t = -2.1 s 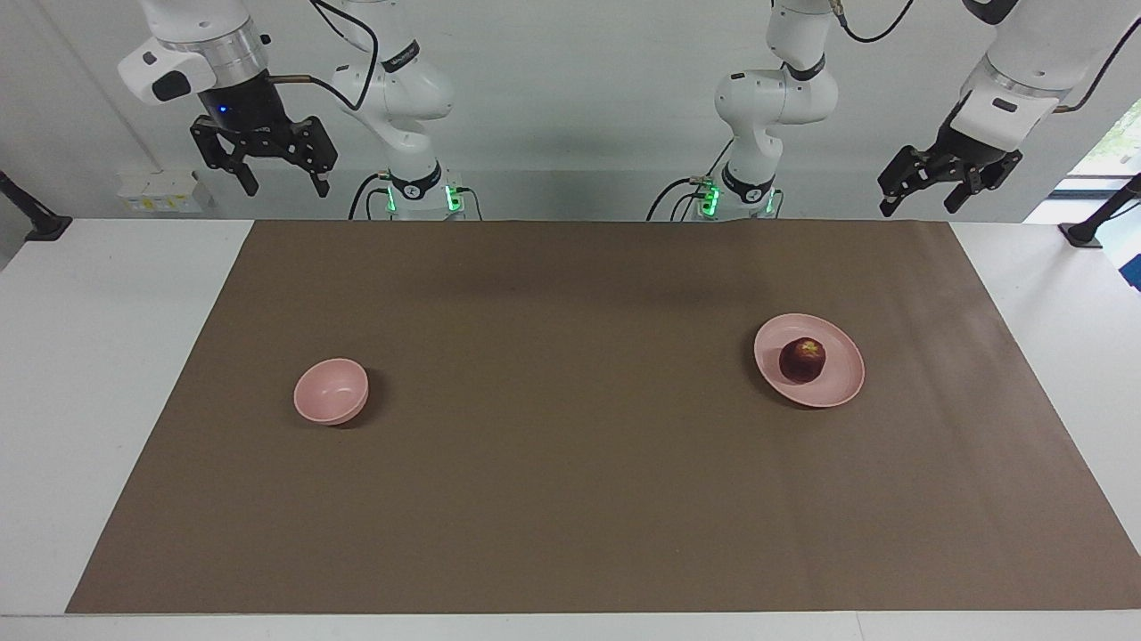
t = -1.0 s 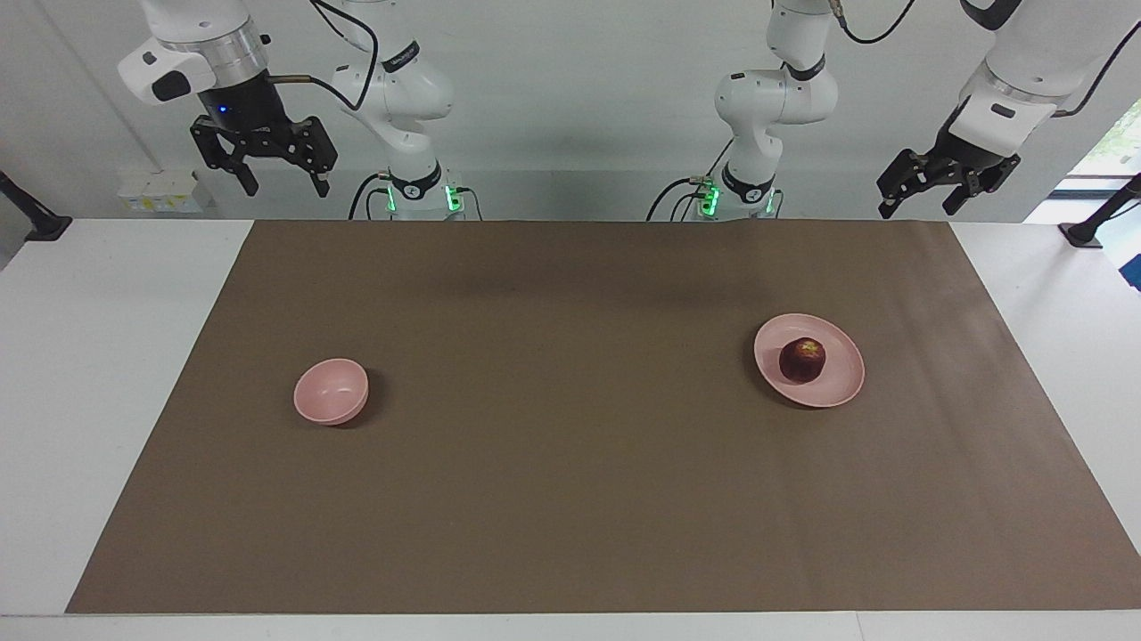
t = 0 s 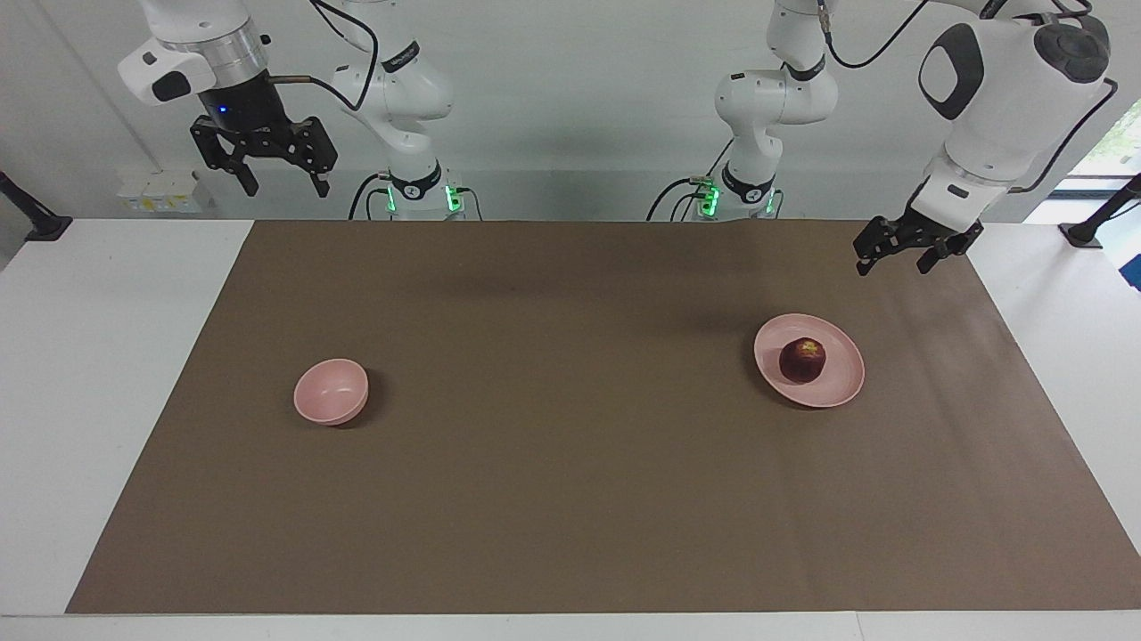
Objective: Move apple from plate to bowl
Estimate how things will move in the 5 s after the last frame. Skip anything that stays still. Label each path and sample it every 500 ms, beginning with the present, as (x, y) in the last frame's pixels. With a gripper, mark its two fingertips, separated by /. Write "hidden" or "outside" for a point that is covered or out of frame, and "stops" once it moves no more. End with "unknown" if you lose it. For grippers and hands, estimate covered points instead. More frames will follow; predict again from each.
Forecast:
dark red apple: (802, 360) (802, 360) (802, 360) (802, 360) (802, 360) (803, 360) (806, 360) (819, 357) (843, 346) (864, 317) (881, 256)
robot's left gripper: (864, 271)/(920, 269) (847, 306)/(900, 304) (826, 342)/(878, 341) (803, 376)/(854, 376) (792, 374)/(841, 375) (783, 366)/(831, 367) (787, 364)/(827, 364) (797, 370)/(837, 371) (818, 363)/(861, 363) (843, 327)/(890, 327) (859, 258)/(907, 258)

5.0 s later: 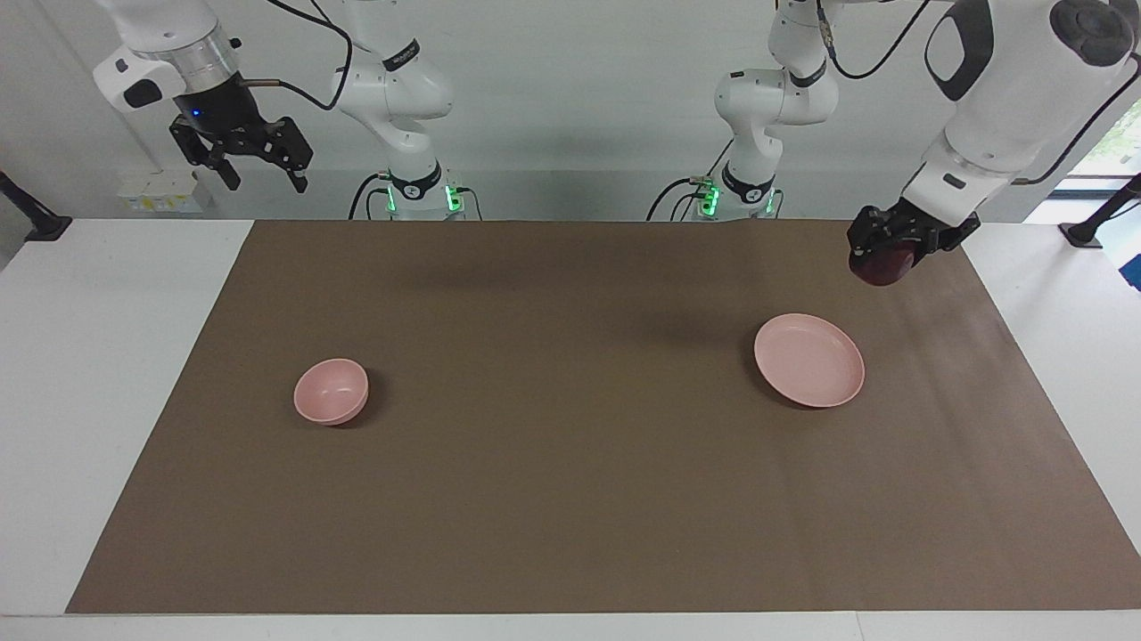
dark red apple: (881, 258) (885, 212) (869, 212) (796, 190) (749, 187) (672, 211) (601, 226) (545, 226) (513, 213) stops
robot's left gripper: (858, 262)/(907, 262) (867, 218)/(915, 214) (853, 220)/(899, 214) (783, 204)/(812, 193) (744, 199)/(763, 181) (670, 232)/(681, 206) (598, 259)/(597, 222) (544, 250)/(544, 212) (510, 235)/(509, 199) stops
robot's right gripper: (238, 185)/(300, 187) (249, 187)/(310, 180) (310, 219)/(358, 193) (366, 251)/(395, 215) (438, 252)/(452, 212) (494, 227)/(501, 187) (520, 225)/(529, 188) (516, 228)/(525, 197) (512, 232)/(520, 202) stops

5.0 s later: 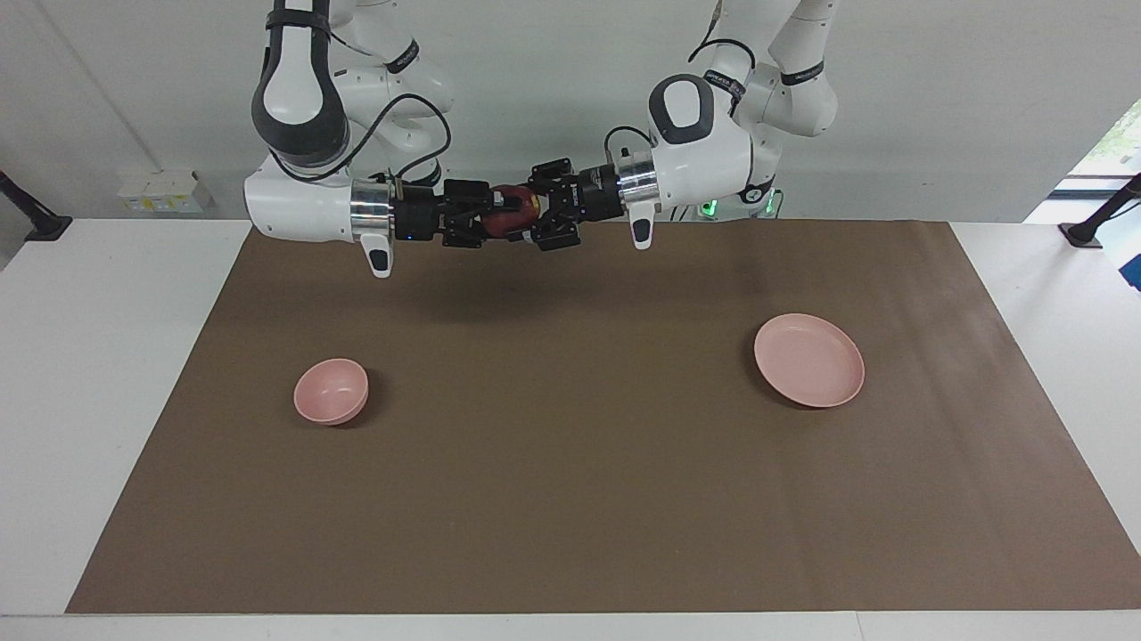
dark red apple: (508, 212) (489, 224) (444, 266) (396, 299) (365, 336) (335, 368) (328, 383) (323, 384) (328, 383) stops
robot's left gripper: (508, 235)/(506, 196) (538, 256)/(538, 215) (620, 278)/(627, 244) (679, 292)/(700, 270) (768, 304)/(806, 294) (868, 273)/(926, 272) (894, 244)/(962, 246) (883, 232)/(949, 235) (881, 225)/(947, 228) (891, 224)/(955, 226) (891, 224)/(955, 226)
robot's right gripper: (513, 231)/(520, 206) (492, 243)/(503, 220) (436, 284)/(461, 266) (377, 313)/(414, 301) (340, 352)/(387, 339) (314, 392)/(360, 376) (299, 399)/(344, 382) (297, 400)/(342, 383) (303, 398)/(347, 382) stops

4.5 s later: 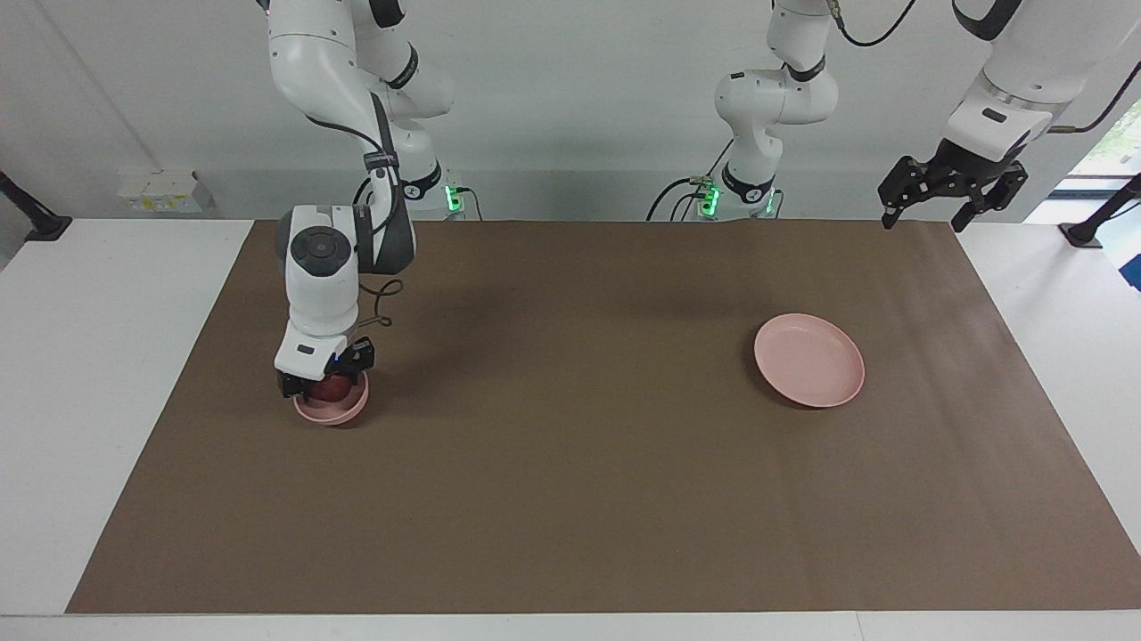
robot's right gripper: (305, 397)/(349, 381) (302, 397)/(353, 379) (302, 396)/(353, 378) (311, 368)/(368, 355) (297, 306)/(360, 300) (240, 222)/(309, 223) (215, 201)/(283, 204) (224, 202)/(291, 203) (247, 189)/(311, 188) (231, 192)/(297, 193) (234, 195)/(300, 195)

